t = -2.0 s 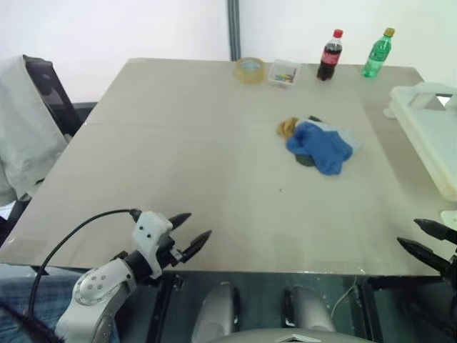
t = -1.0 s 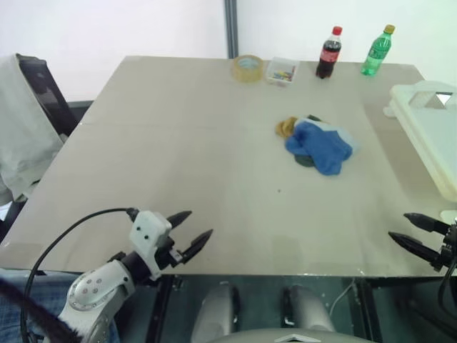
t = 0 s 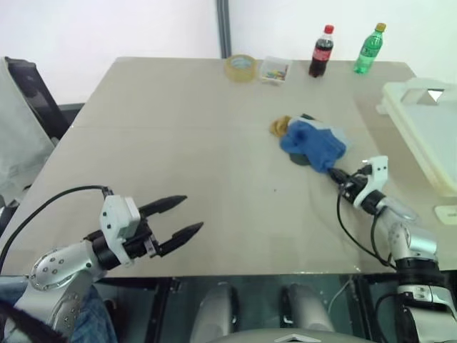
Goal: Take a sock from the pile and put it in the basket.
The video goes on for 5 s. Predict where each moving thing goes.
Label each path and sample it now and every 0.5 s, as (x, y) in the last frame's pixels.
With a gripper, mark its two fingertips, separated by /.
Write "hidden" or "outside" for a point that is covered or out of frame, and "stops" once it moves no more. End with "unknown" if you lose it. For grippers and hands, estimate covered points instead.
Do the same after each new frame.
blue sock: (315, 146) (308, 160) (306, 177) (306, 177) (300, 174) (297, 176) (284, 206) (279, 204) (275, 202) (280, 202) (281, 202)
left gripper: (188, 197)/(204, 222) (188, 197)/(205, 222) (193, 197)/(209, 223) (198, 199)/(214, 226) (203, 201)/(218, 228) (204, 203)/(218, 229) (207, 200)/(221, 226) (210, 199)/(224, 225) (213, 198)/(227, 224) (216, 198)/(229, 224) (218, 196)/(231, 221)
right gripper: (330, 169)/(328, 171) (313, 186)/(311, 189) (327, 234)/(327, 237) (316, 202)/(305, 217) (299, 198)/(294, 203) (298, 197)/(296, 201) (302, 221)/(301, 224) (304, 205)/(303, 208) (301, 191)/(301, 199) (308, 172)/(311, 192) (322, 146)/(314, 160)

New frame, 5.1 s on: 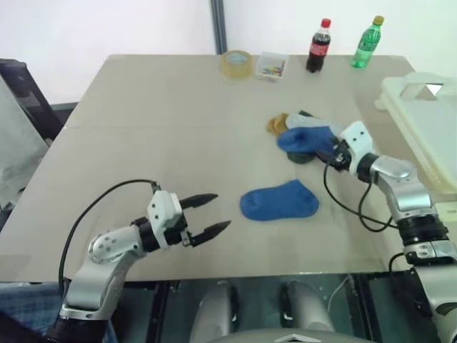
blue sock: (310, 141) (310, 141) (290, 151) (260, 169) (249, 175) (249, 175) (248, 174) (249, 174) (248, 174) (260, 170) (283, 194)
left gripper: (218, 195)/(231, 221) (218, 192)/(231, 218) (215, 195)/(229, 220) (213, 198)/(228, 223) (210, 195)/(225, 217) (204, 185)/(221, 201) (199, 175)/(216, 186) (207, 176)/(217, 182) (215, 178)/(216, 181) (229, 186)/(231, 189) (248, 202)/(249, 204)
right gripper: (326, 141)/(314, 152) (294, 136)/(287, 144) (273, 151)/(271, 154) (243, 169)/(241, 172) (241, 168)/(230, 179) (258, 167)/(249, 176) (275, 166)/(268, 172) (273, 169)/(270, 173) (272, 171)/(271, 173) (284, 158)/(283, 160) (316, 192)/(314, 195)

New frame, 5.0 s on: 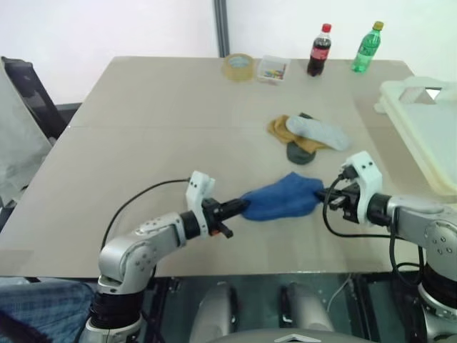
blue sock: (278, 202) (278, 202) (278, 202) (279, 203) (279, 203) (279, 203) (278, 204) (277, 204) (281, 203) (287, 199) (292, 198)
left gripper: (248, 202)/(249, 204) (248, 199)/(249, 202) (248, 198)/(249, 201) (250, 201)/(251, 204) (250, 201)/(251, 204) (250, 202)/(251, 205) (249, 204)/(249, 208) (247, 207)/(247, 210) (258, 200)/(259, 203) (276, 188)/(277, 192) (287, 184)/(289, 188)
right gripper: (316, 192)/(314, 195) (313, 200)/(312, 202) (312, 203)/(311, 205) (312, 201)/(310, 204) (310, 192)/(301, 200) (292, 177)/(281, 192) (293, 181)/(282, 197) (293, 185)/(283, 202) (293, 187)/(283, 203) (290, 187)/(281, 202) (293, 186)/(285, 202)

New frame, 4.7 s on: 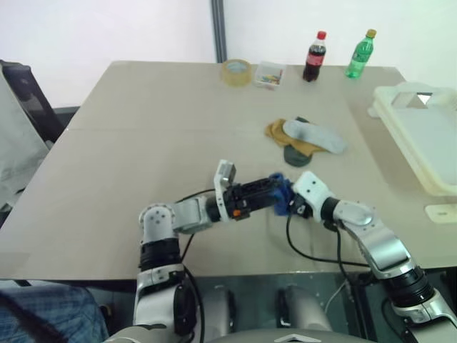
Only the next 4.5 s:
blue sock: (289, 198) (295, 199) (301, 200) (304, 201) (304, 201) (300, 202) (292, 203) (347, 183) (421, 142) (450, 142)
blue sock: (288, 195) (294, 196) (301, 197) (304, 198) (304, 199) (300, 200) (292, 201) (347, 181) (421, 141) (450, 140)
left gripper: (281, 182)/(283, 186) (292, 185)/(293, 189) (301, 189)/(302, 192) (306, 190)/(307, 193) (308, 193)/(308, 196) (307, 196)/(307, 199) (303, 204)/(306, 212) (291, 169)/(307, 194) (311, 150)/(333, 181) (319, 144)/(343, 174)
right gripper: (289, 186)/(281, 202) (296, 186)/(288, 202) (309, 183)/(298, 200) (323, 175)/(305, 195) (322, 183)/(307, 196) (308, 199)/(303, 203) (301, 207)/(298, 209) (354, 186)/(352, 189) (431, 147)/(430, 149) outside

